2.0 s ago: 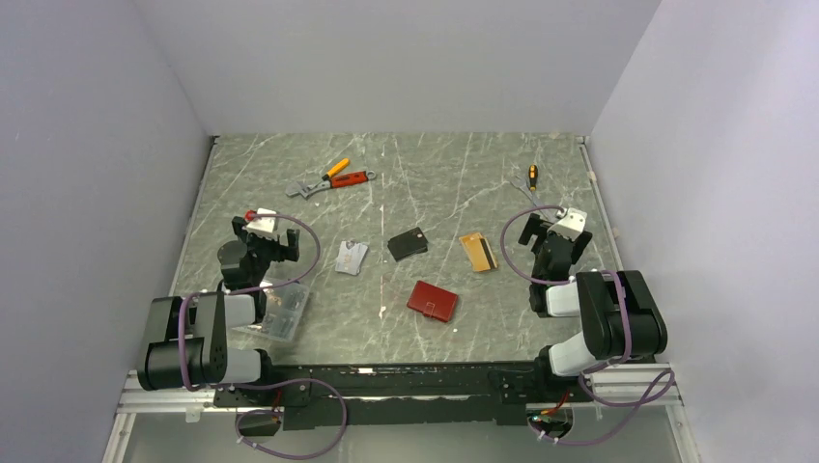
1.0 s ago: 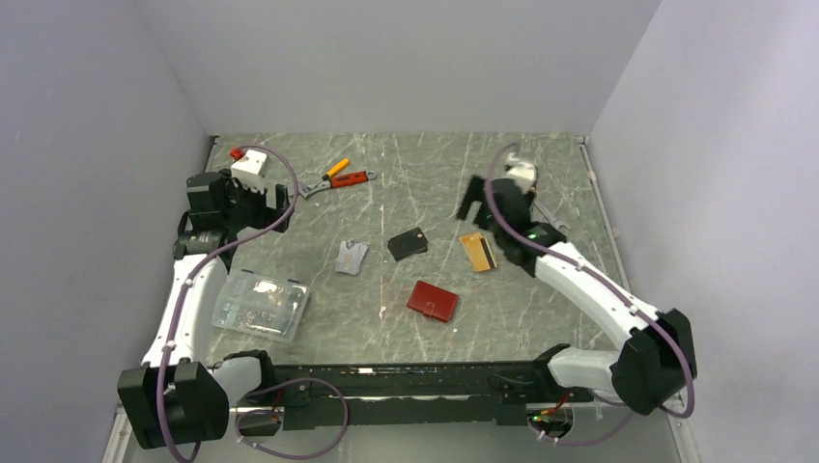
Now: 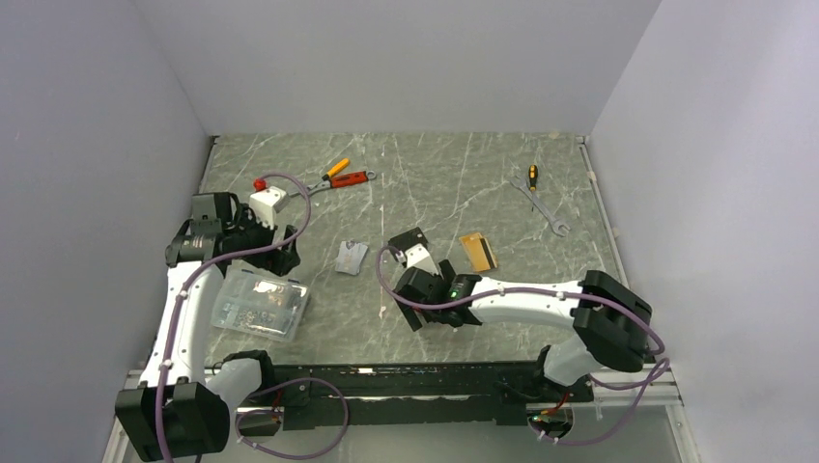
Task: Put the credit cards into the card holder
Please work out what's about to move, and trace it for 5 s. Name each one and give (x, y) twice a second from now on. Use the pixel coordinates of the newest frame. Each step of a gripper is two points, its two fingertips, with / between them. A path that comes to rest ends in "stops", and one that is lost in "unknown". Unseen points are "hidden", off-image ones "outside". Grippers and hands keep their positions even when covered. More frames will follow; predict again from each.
red card holder: hidden hidden hidden (413, 272) (395, 285) (380, 294) (376, 293) (373, 266) (365, 248) (363, 244) (362, 242)
robot's left gripper: (269, 244)/(299, 260) (278, 245)/(305, 262) (292, 245)/(316, 266) (320, 251)/(337, 282) (345, 242)/(351, 279) (358, 264)/(353, 303) (362, 288)/(362, 288) (365, 265)/(365, 265) (358, 244)/(358, 244) stops
robot's right gripper: (415, 313)/(448, 294) (409, 315)/(437, 296) (426, 300)/(431, 297) (420, 283)/(421, 283) (394, 277)/(394, 277) (379, 281)/(379, 281) (374, 280)/(375, 277) (400, 225)/(426, 212) (374, 246)/(403, 237) (363, 240)/(386, 234) (368, 234)/(369, 234)

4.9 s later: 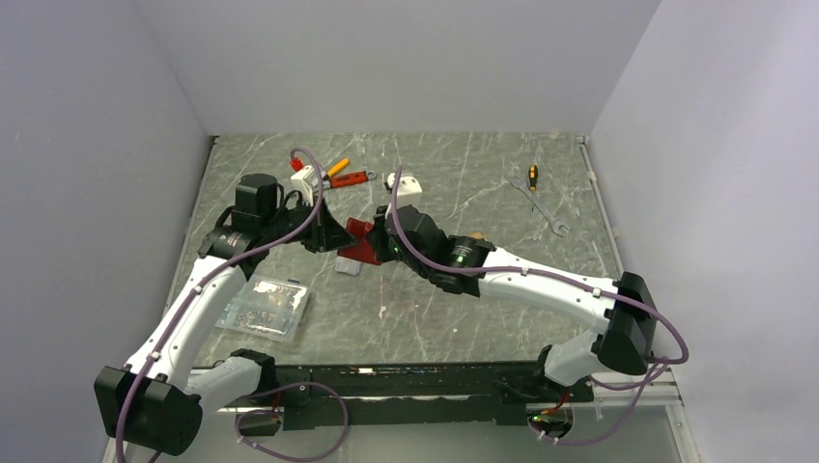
red card holder: (362, 242) (361, 243) (367, 249) (399, 296) (405, 306) stops
robot's left gripper: (357, 240)/(357, 240) (355, 242)/(355, 242) (357, 247)/(357, 247) (390, 289)/(391, 289) (405, 297)/(406, 301) (371, 238)/(381, 261) (331, 240)/(355, 251) (331, 242)/(354, 251) (335, 239)/(352, 246) (343, 243)/(354, 249) (349, 243)/(349, 243)
robot's right gripper: (369, 234)/(370, 234) (370, 233)/(371, 232) (381, 223)/(406, 221) (429, 235)/(459, 234) (452, 246)/(482, 252) (437, 237)/(465, 242) (387, 232)/(407, 233) (373, 233)/(383, 234) (366, 241)/(372, 243) stops

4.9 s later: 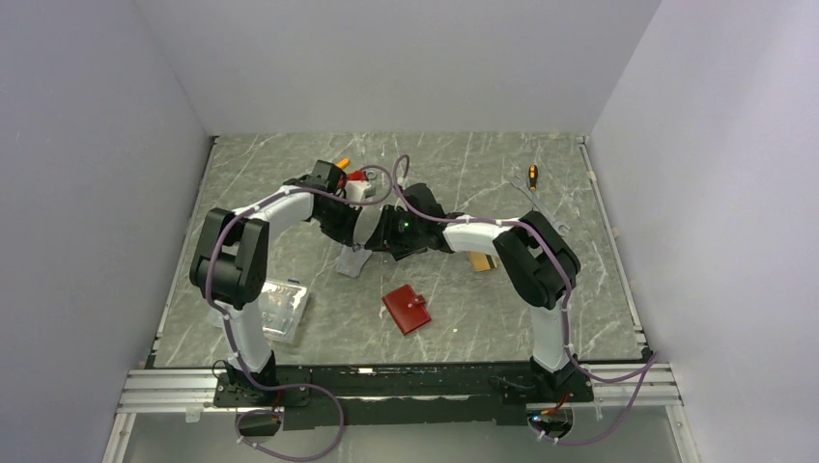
silver credit card: (352, 260) (351, 261) (351, 256) (352, 250) (355, 245) (378, 264) (417, 297) (435, 306) hidden hidden hidden
robot's left gripper: (350, 244)/(350, 244) (345, 244)/(345, 244) (345, 238)/(345, 238) (346, 225)/(346, 225) (347, 223)/(347, 223) (345, 229)/(349, 230) (357, 260)/(361, 272) (371, 283)/(372, 300) (402, 311)/(397, 331) (431, 312)/(423, 333) (434, 313)/(426, 330)
robot's right gripper: (366, 246)/(372, 248) (363, 249)/(376, 252) (360, 248)/(372, 253) (357, 245)/(365, 250) (356, 235)/(356, 236) (374, 244)/(374, 244) (416, 296)/(416, 296) (435, 293)/(435, 293) (444, 295)/(444, 295) (449, 301)/(450, 301) (451, 302)/(451, 302)

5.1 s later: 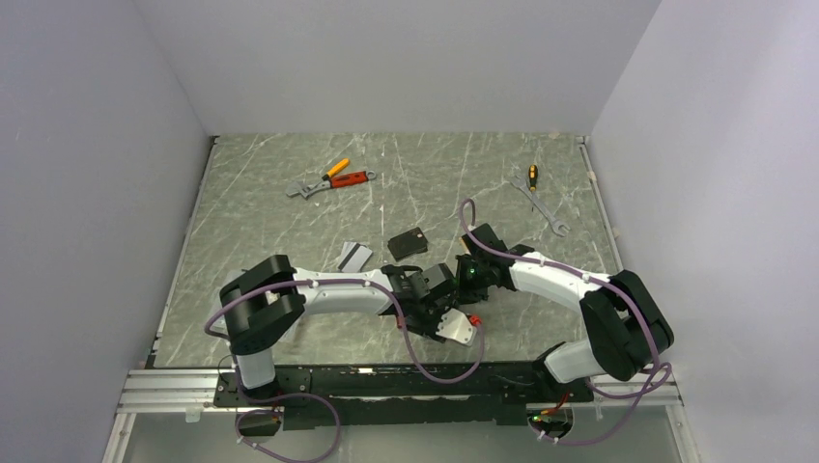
red card holder: (412, 308) (412, 307) (411, 304) (409, 303) (407, 303) (406, 303) (404, 302) stops
silver credit card: hidden hidden hidden (452, 315) (444, 308) (436, 308) (426, 308) (413, 300) (402, 296) (396, 302) (404, 305)
robot's left gripper: (431, 313)/(425, 329) (426, 304)/(422, 316) (410, 295)/(408, 305) (388, 296)/(388, 303) (379, 298)/(379, 304) (377, 298)/(377, 303) (377, 298)/(377, 302) (373, 291)/(373, 296) (362, 289)/(362, 294) (377, 281)/(377, 286) (375, 297)/(375, 300)
robot's right gripper: (450, 302)/(450, 303) (450, 303)/(450, 303) (450, 303)/(450, 303) (449, 302)/(450, 302) (445, 293)/(445, 293) (433, 294)/(433, 294) (424, 297)/(424, 297) (410, 292)/(410, 292) (394, 290)/(395, 290) (392, 294)/(392, 294) (400, 295)/(401, 295)

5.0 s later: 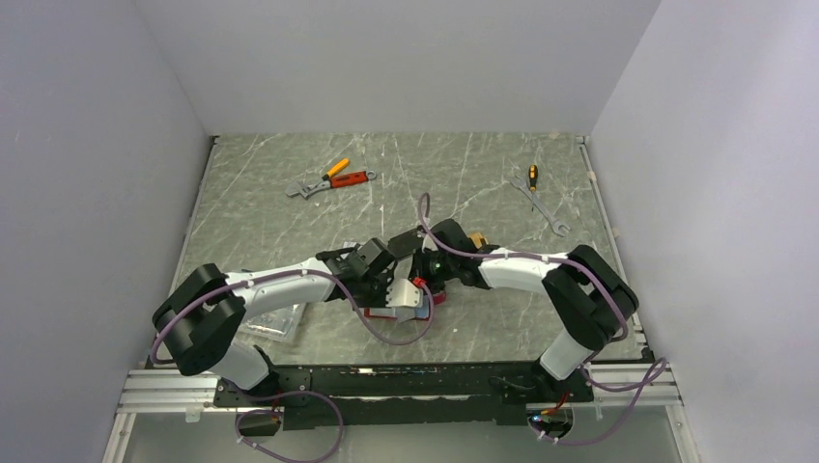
silver credit card: (404, 306) (426, 303) (434, 308) (436, 314) (435, 315) (430, 315) (419, 313) (405, 309) (402, 306) (412, 306) (410, 306)
robot's left gripper: (375, 297)/(374, 300) (373, 297)/(372, 300) (373, 297)/(373, 299) (374, 297)/(373, 299) (374, 297)/(374, 298) (373, 296)/(373, 297) (372, 295)/(372, 296) (367, 284)/(367, 287) (360, 273)/(373, 287) (361, 294)/(376, 301) (373, 295)/(385, 297)
robot's right gripper: (402, 294)/(402, 294) (423, 290)/(424, 290) (430, 297)/(431, 298) (432, 305)/(432, 305) (431, 305)/(431, 305) (427, 302)/(428, 302) (414, 294)/(414, 294) (401, 297)/(401, 297) (400, 295)/(400, 295) (411, 296)/(412, 297) (410, 296)/(410, 296)

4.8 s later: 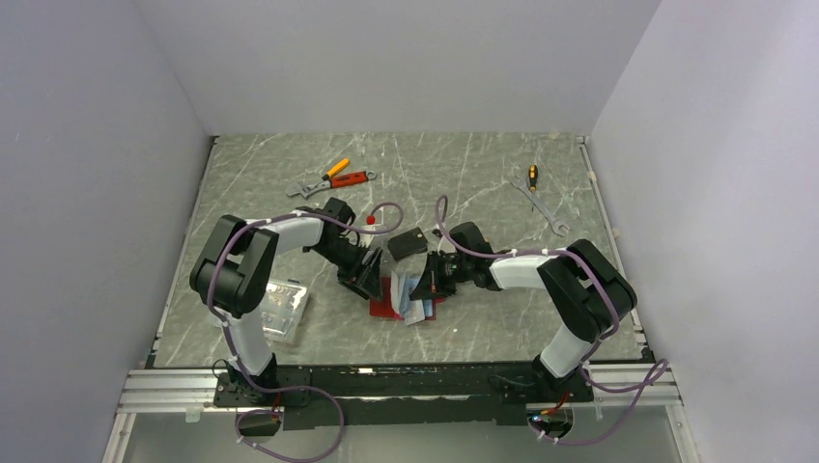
robot's left gripper: (369, 296)/(382, 299) (371, 289)/(381, 289) (372, 286)/(381, 286) (375, 289)/(382, 289) (373, 287)/(374, 287) (387, 294)/(388, 296) (382, 301)/(382, 303) stops

